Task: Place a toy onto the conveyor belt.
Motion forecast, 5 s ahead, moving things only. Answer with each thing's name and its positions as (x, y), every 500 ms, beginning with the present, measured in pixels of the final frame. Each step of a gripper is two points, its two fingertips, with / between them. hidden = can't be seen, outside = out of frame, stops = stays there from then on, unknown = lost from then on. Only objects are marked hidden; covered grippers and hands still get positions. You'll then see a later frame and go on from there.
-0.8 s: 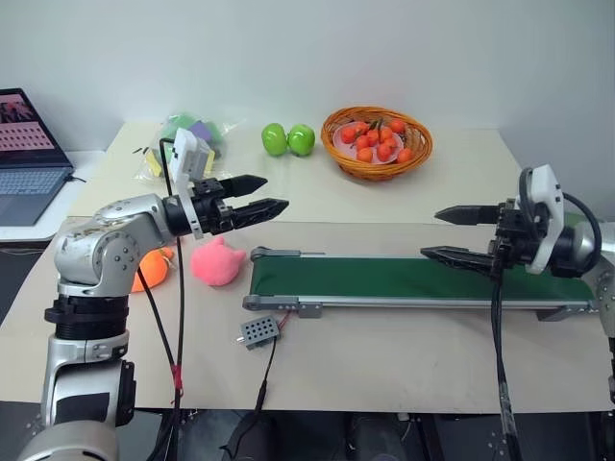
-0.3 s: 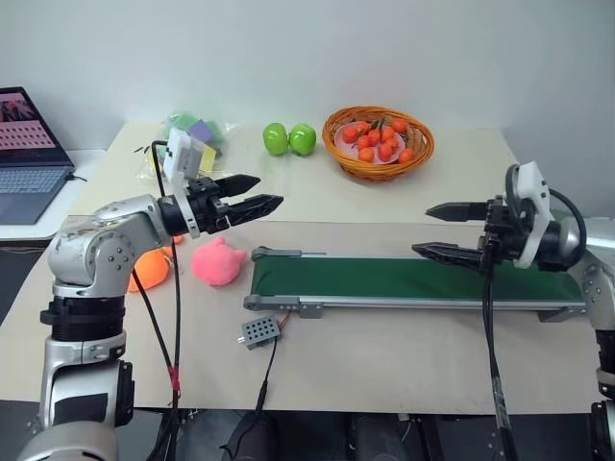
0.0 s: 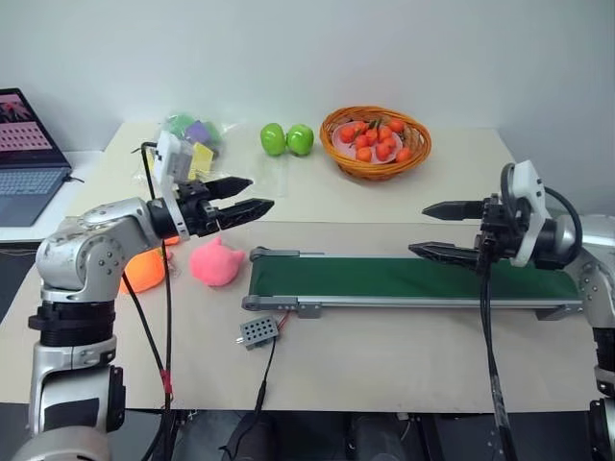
orange mango plush toy with a face: (142, 270) (142, 270) (142, 270) (142, 270) (143, 270) (144, 269) (148, 260) (159, 218) (170, 177) (255, 193) (285, 243)
left gripper: (253, 181)/(274, 203) (166, 209)/(171, 224) (103, 237)/(98, 256) (97, 258)/(95, 287) (120, 261)/(124, 290) (126, 257)/(131, 287) (134, 250)/(138, 273) (145, 211)/(148, 228) (157, 171)/(158, 183) (251, 189)/(248, 201) (287, 248)/(282, 262)
right gripper: (422, 211)/(407, 247) (404, 208)/(393, 244) (392, 206)/(384, 242) (393, 203)/(386, 241) (400, 201)/(391, 240) (403, 200)/(395, 239) (407, 199)/(399, 239) (404, 199)/(396, 239) (402, 199)/(393, 238) (401, 200)/(392, 240) (407, 202)/(398, 241)

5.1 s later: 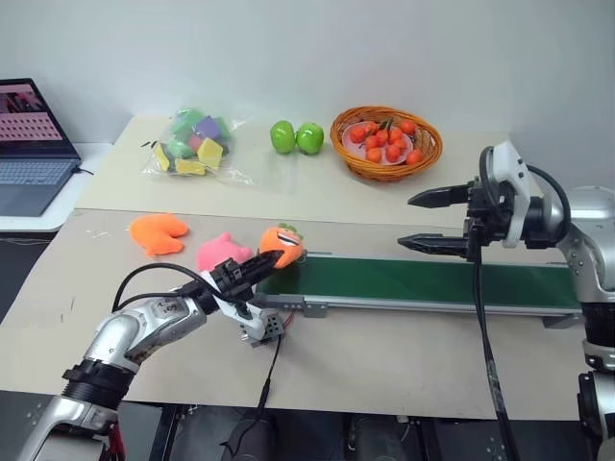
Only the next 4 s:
orange mango plush toy with a face: (282, 246) (282, 253) (282, 259) (318, 267) (372, 272) (428, 274) (488, 275) (541, 276) (595, 277)
left gripper: (283, 252)/(277, 266) (277, 250)/(276, 273) (271, 249)/(275, 280) (249, 223)/(269, 260) (227, 198)/(250, 231) (237, 188)/(257, 216) (250, 182)/(271, 209) (243, 182)/(265, 208) (231, 180)/(256, 205)
right gripper: (407, 202)/(397, 241) (409, 202)/(398, 241) (410, 203)/(399, 241) (409, 201)/(399, 239) (430, 182)/(419, 222) (442, 170)/(431, 210) (435, 173)/(423, 211) (430, 176)/(418, 214) (422, 179)/(410, 217)

